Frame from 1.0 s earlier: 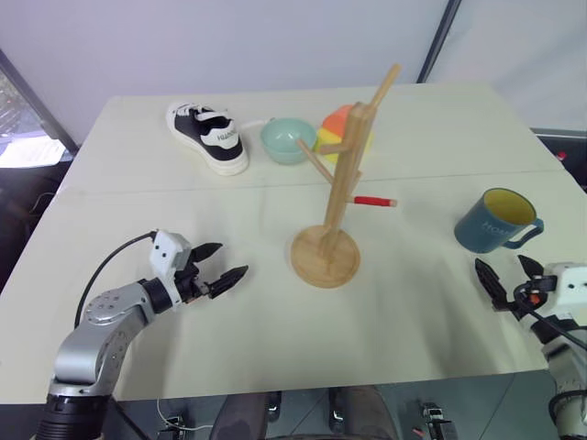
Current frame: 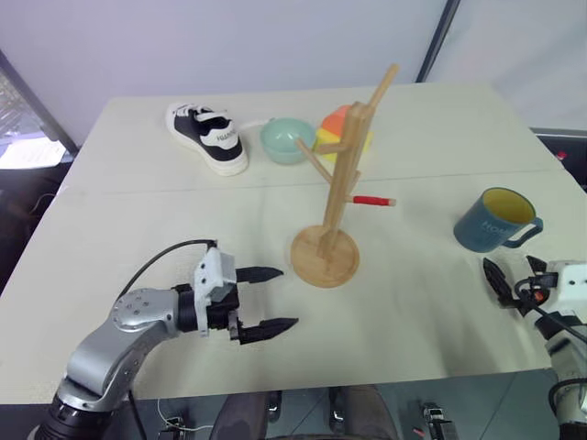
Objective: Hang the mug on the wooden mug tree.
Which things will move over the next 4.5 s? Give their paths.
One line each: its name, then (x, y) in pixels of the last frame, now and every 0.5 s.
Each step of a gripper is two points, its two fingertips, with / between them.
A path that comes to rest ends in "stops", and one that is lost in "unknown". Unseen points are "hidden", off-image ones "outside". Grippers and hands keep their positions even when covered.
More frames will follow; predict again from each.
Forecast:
blue mug with yellow interior: (495, 220) (495, 220) (495, 220) (488, 221) (447, 228) (395, 250) (392, 253) (383, 251) (370, 246) (357, 245)
left gripper: (283, 272)/(299, 319) (299, 277)/(311, 330) (302, 273)/(313, 327) (296, 266)/(309, 318) (272, 238)/(291, 283) (251, 219)/(271, 262) (258, 216)/(275, 260) stops
right gripper: (483, 258)/(526, 256) (498, 249)/(539, 248) (508, 238)/(537, 234) (501, 232)/(514, 226) (466, 220)/(472, 212) (406, 221)/(411, 211) (405, 218)/(408, 208) (395, 214)/(399, 204) (387, 211)/(394, 195) (396, 207)/(417, 164)

